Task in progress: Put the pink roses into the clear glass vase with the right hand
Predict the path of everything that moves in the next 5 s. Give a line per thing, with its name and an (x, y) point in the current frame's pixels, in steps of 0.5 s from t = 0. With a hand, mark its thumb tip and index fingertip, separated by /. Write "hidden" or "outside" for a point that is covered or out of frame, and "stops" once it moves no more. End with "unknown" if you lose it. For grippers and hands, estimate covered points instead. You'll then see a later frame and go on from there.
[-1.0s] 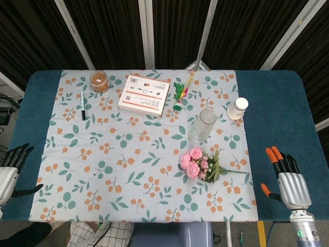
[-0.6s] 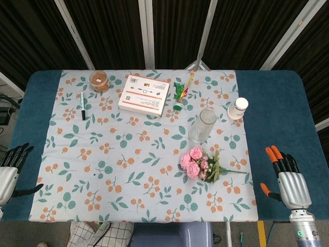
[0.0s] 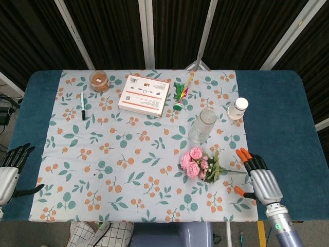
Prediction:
pink rose bouquet: (203, 165) (203, 165) (203, 165) (203, 168) (206, 155) (232, 109) (232, 74) (220, 67) (215, 83) (215, 96) (216, 101)
right robot hand: (235, 187)/(237, 150) (209, 182)/(207, 148) (200, 179)/(200, 147) (201, 176)/(199, 158) (206, 165)/(210, 145) (225, 122)/(233, 107) (219, 85)/(230, 74) (208, 76)/(218, 66) (205, 91)/(214, 82) (206, 103)/(217, 93) (203, 110)/(218, 97)

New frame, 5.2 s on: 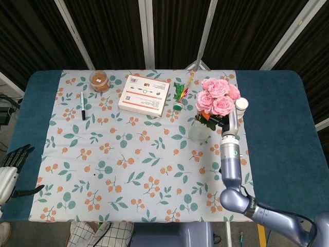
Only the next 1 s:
pink rose bouquet: (216, 103) (222, 110) (224, 112)
right robot hand: (203, 112)/(218, 98) (214, 126)/(236, 102) (229, 151)/(247, 118)

